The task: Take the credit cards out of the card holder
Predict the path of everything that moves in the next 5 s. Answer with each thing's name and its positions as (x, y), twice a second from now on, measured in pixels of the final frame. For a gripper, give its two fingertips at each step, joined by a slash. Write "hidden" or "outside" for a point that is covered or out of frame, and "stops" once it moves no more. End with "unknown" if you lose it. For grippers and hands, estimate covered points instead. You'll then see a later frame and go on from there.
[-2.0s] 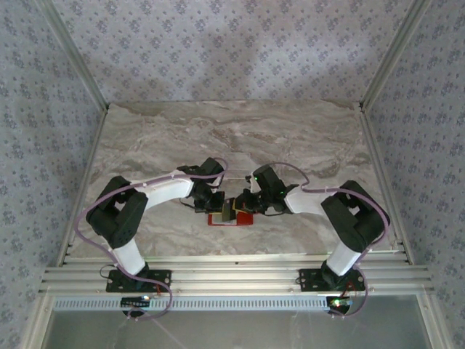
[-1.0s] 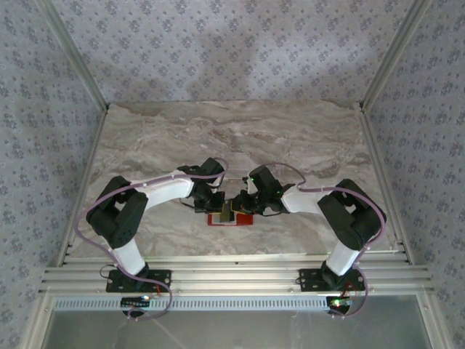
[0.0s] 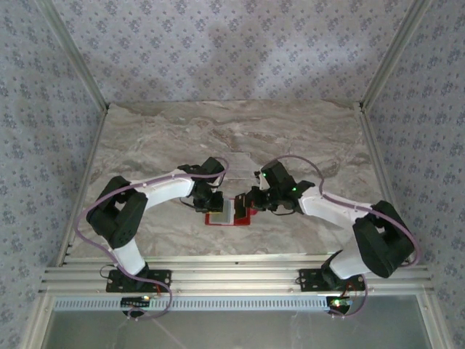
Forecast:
black credit card: (240, 206) (248, 193) (248, 177) (244, 169) (241, 167) (238, 166) (237, 167) (237, 168) (237, 169) (237, 169) hidden
robot's left gripper: (215, 211)/(219, 211) (213, 202)/(219, 202) (199, 203)/(206, 202) (190, 215)/(196, 214) (186, 218)/(193, 216) (186, 216)/(192, 214) (185, 217)/(191, 215) (183, 216)/(189, 214) (190, 214)/(194, 213) (205, 210)/(206, 210) (206, 210)/(207, 210)
robot's right gripper: (245, 204)/(245, 204) (253, 194)/(253, 194) (253, 172)/(253, 172) (240, 171)/(240, 171) (234, 163)/(234, 163) (237, 163)/(237, 163) (238, 171)/(238, 168) (235, 166)/(235, 159) (233, 155)/(235, 149) (231, 171)/(237, 169) (214, 192)/(220, 192)

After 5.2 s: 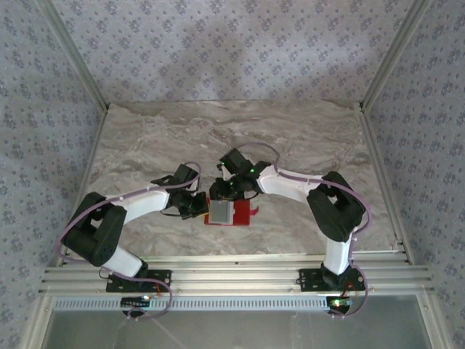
robot's right gripper: (212, 198)/(218, 198) (209, 207)/(213, 207) (211, 208)/(215, 209) (218, 210)/(225, 210) (229, 211)/(241, 210) (230, 207)/(240, 207) (228, 206)/(230, 206) (243, 208)/(250, 207) (231, 200)/(237, 200) (218, 200)/(224, 201) (221, 207)/(227, 208)

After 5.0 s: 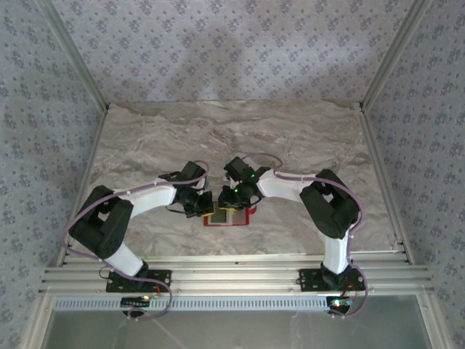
black credit card: (219, 212) (221, 212) (224, 212) (224, 212) (224, 212) (224, 212) (222, 211) (223, 211) (224, 210) (232, 202) (241, 193)
robot's right gripper: (221, 207)/(227, 208) (224, 208)/(230, 208) (227, 203)/(232, 204) (231, 208)/(236, 209) (227, 208)/(233, 209) (228, 209)/(234, 210) (224, 208)/(229, 209) (224, 207)/(227, 208) (224, 206)/(225, 207) (233, 202)/(234, 202) (241, 187)/(241, 187)

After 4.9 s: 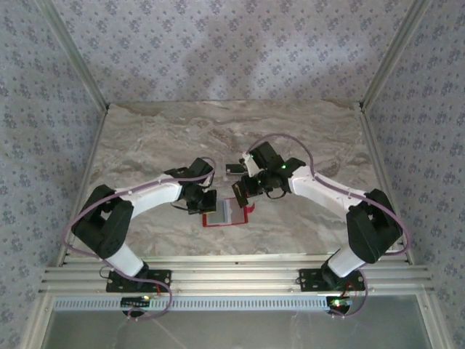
black credit card: (240, 195) (246, 188) (245, 172) (236, 168) (238, 169) stops
robot's left gripper: (213, 211)/(213, 211) (210, 208)/(210, 208) (201, 213)/(201, 213) (196, 213)/(196, 213) (194, 213)/(195, 213) (194, 213)/(195, 213) (194, 213)/(195, 213) (198, 213)/(199, 213) (204, 213)/(205, 213) stops
robot's right gripper: (241, 191)/(241, 191) (244, 185)/(244, 185) (241, 171)/(241, 171) (234, 164)/(234, 164) (236, 169)/(236, 169) (237, 175)/(237, 171) (236, 161)/(236, 156) (236, 168)/(239, 163) (235, 181)/(238, 181) (215, 205)/(219, 205) (211, 211)/(213, 212)

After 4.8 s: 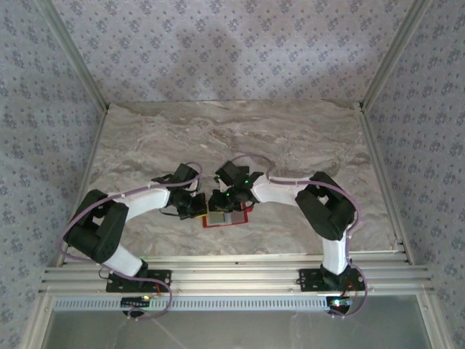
robot's right gripper: (211, 210)/(214, 210) (210, 211)/(213, 211) (214, 210)/(222, 210) (221, 208)/(234, 207) (233, 209)/(245, 207) (228, 204)/(237, 204) (214, 205)/(220, 206) (216, 208)/(222, 208) (220, 208)/(226, 208) (220, 207)/(226, 207) (217, 208)/(222, 208)

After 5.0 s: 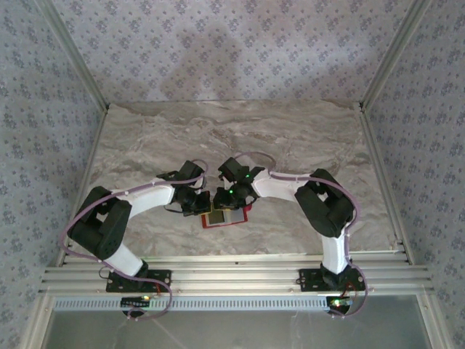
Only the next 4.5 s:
black credit card: (216, 212) (219, 212) (219, 212) (220, 212) (221, 212) (222, 211) (225, 211) (234, 206) (241, 197) (242, 182)
robot's right gripper: (217, 208)/(222, 208) (220, 207)/(224, 208) (224, 206)/(229, 207) (224, 207)/(229, 208) (224, 208)/(229, 209) (222, 208)/(225, 209) (228, 206)/(229, 207) (238, 205)/(240, 206) (242, 190)/(242, 190) (243, 180)/(243, 180)

